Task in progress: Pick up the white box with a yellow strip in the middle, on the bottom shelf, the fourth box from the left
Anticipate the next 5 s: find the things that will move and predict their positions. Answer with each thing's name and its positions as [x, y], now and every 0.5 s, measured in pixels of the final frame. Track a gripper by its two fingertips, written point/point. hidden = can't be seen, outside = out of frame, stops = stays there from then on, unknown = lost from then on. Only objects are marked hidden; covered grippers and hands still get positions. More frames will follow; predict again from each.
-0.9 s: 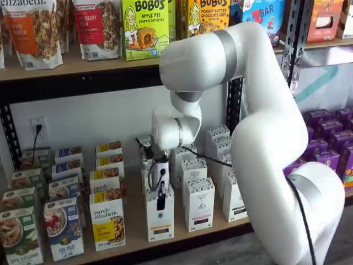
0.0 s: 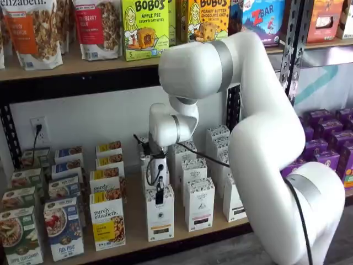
white box with yellow strip: [160, 214] [160, 214] [160, 214] [160, 214] [160, 214] [160, 214] [161, 215] [162, 219] [163, 222] [164, 222] [169, 216]
gripper: [159, 201]/[154, 185] [161, 200]/[156, 185] [163, 204]/[158, 188] [162, 207]/[158, 191] [161, 208]/[157, 195] [161, 208]/[158, 196] [162, 206]/[159, 197] [163, 210]/[160, 201] [164, 213]/[161, 203] [167, 212]/[164, 202] [172, 205]/[168, 194]

